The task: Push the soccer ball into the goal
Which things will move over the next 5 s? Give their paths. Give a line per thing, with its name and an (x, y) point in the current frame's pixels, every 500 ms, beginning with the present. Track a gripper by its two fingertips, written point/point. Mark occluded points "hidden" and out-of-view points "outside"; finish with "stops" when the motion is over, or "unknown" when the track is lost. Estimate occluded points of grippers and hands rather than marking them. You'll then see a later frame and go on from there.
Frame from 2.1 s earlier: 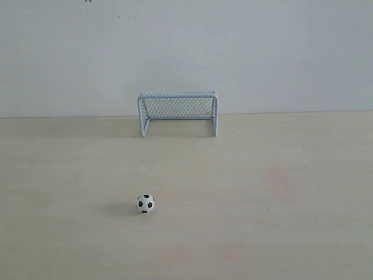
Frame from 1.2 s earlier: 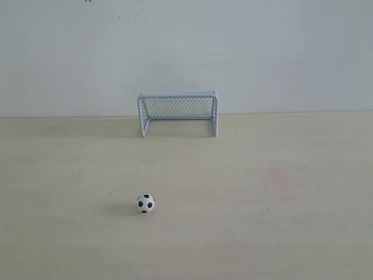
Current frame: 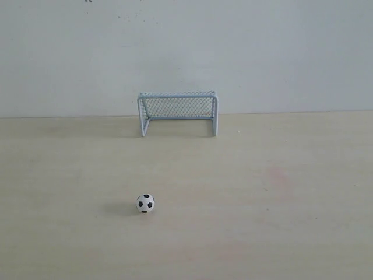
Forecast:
robot's left gripper: outside outside outside outside (2, 56)/(4, 58) (62, 174)/(61, 176) (91, 227)/(90, 229) (117, 203)/(116, 206) (132, 210)/(131, 212) (137, 220)/(136, 222) (134, 234)/(132, 236)

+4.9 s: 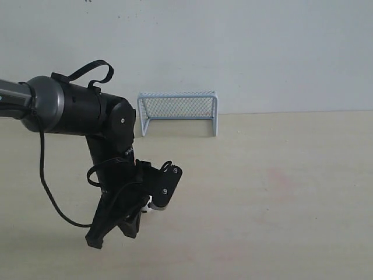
black and white soccer ball: (145, 204) (145, 204) (156, 141) (172, 127) (195, 140) (223, 158) (252, 179) hidden hidden hidden hidden
robot's left gripper: (133, 232)/(131, 235) (139, 227)/(138, 230) (203, 114)/(203, 116) (176, 48)/(177, 51) (64, 20)/(66, 25) outside outside outside outside outside outside

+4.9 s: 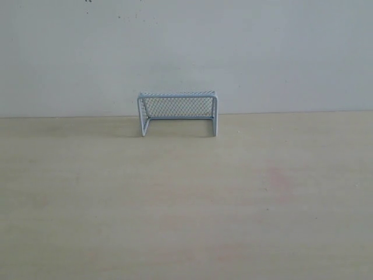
black and white soccer ball: hidden hidden hidden hidden hidden hidden hidden hidden hidden (149, 275) (139, 269)

